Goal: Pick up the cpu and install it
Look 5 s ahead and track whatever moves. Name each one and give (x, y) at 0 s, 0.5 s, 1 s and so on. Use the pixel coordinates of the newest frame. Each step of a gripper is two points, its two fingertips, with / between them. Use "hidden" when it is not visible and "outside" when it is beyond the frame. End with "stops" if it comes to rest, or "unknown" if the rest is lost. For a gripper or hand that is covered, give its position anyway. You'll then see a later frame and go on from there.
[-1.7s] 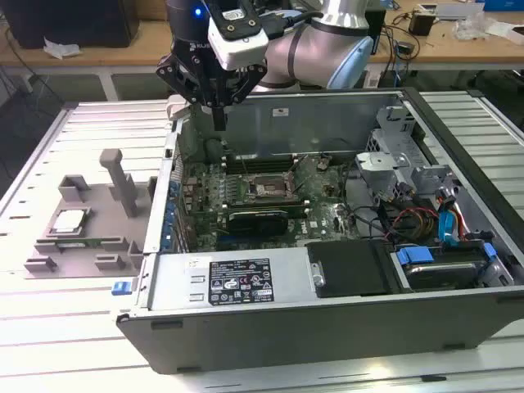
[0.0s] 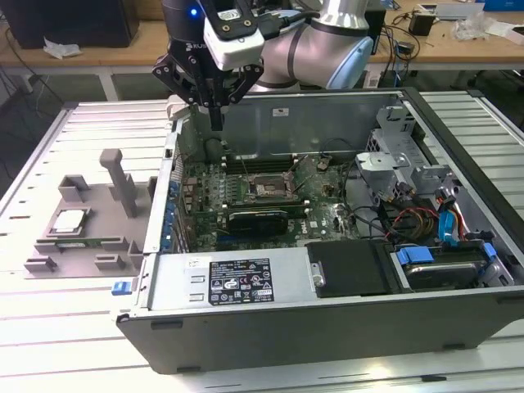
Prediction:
gripper: (220, 128)/(219, 128) (212, 128)/(212, 128) (207, 128)/(207, 128) (202, 128)/(201, 128) (194, 128)/(194, 128) (185, 128)/(184, 128) (177, 128)/(177, 128) (168, 128)/(167, 128) (158, 129)/(157, 129) (148, 129)/(148, 129) (138, 129)/(137, 129)

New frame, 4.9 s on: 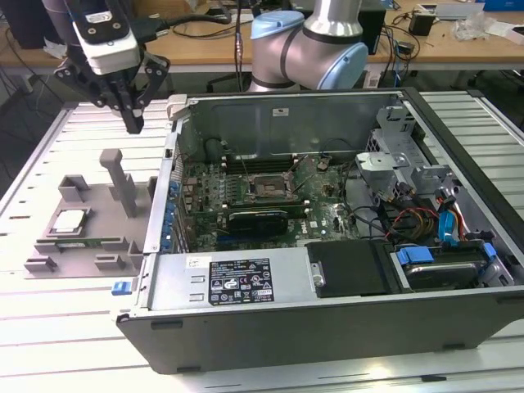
gripper: (139, 129)/(139, 129) (130, 129)/(130, 129) (121, 129)/(121, 129) (114, 130)/(113, 130) (106, 131)/(105, 131) (96, 134)/(95, 134) (88, 136)/(88, 136) (81, 138)/(80, 138) (74, 144)/(73, 144) (71, 150)/(71, 150) (66, 154)/(66, 154)

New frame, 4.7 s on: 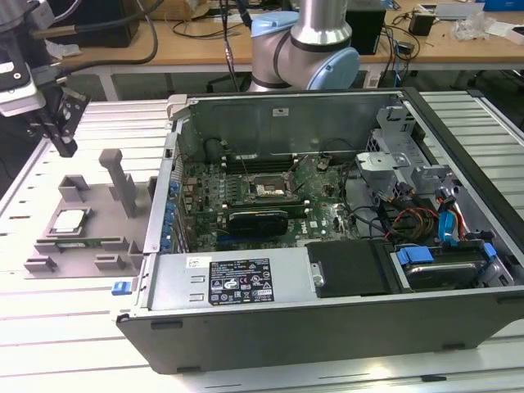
gripper: (69, 152)/(69, 152) (64, 156)/(64, 156) (60, 161)/(60, 161) (56, 163)/(56, 163) (56, 163)/(55, 163) (56, 163)/(55, 163) (55, 164)/(54, 164) (51, 167)/(51, 167) (48, 170)/(48, 170) (48, 174)/(47, 174) (48, 180)/(48, 180)

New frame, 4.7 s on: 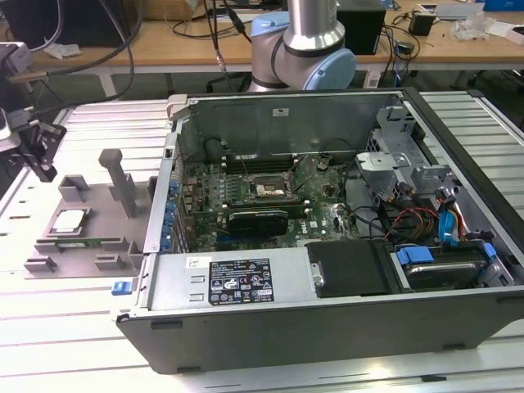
gripper: (48, 176)/(48, 176) (49, 182)/(48, 182) (51, 187)/(51, 187) (53, 196)/(53, 196) (55, 203)/(55, 203) (58, 207)/(57, 207) (60, 211)/(60, 211) (63, 214)/(63, 214) (65, 217)/(64, 217) (66, 217)/(63, 217) (76, 216)/(53, 216)

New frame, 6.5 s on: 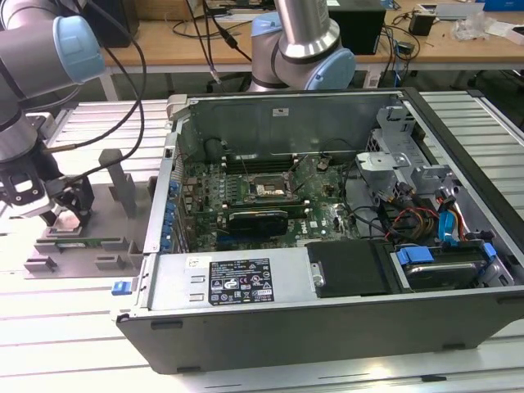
silver square CPU: (69, 220) (69, 220) (69, 220) (69, 220) (69, 220) (69, 220) (69, 220) (68, 219) (66, 217) (63, 213) (56, 204)
gripper: (84, 219)/(52, 220) (84, 219)/(52, 221) (84, 220)/(53, 221) (84, 219)/(52, 220) (84, 219)/(52, 220) (82, 220)/(55, 221) (81, 220)/(56, 221) (81, 218)/(55, 219) (79, 216)/(53, 217) (77, 212)/(50, 213) (72, 204)/(45, 205)

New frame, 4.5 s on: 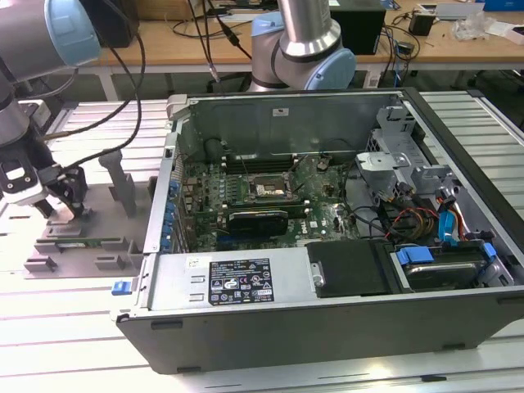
silver square CPU: (63, 213) (56, 204) (52, 196) (48, 191) (44, 187) (40, 181) (36, 174) (31, 168) (27, 162) (19, 151) (10, 135)
gripper: (77, 212)/(50, 213) (72, 204)/(45, 205) (67, 196)/(40, 197) (64, 190)/(36, 191) (61, 185)/(32, 186) (57, 179)/(28, 180) (54, 173)/(24, 174) (50, 167)/(20, 168) (47, 161)/(16, 162) (42, 154)/(11, 155) (37, 145)/(5, 146)

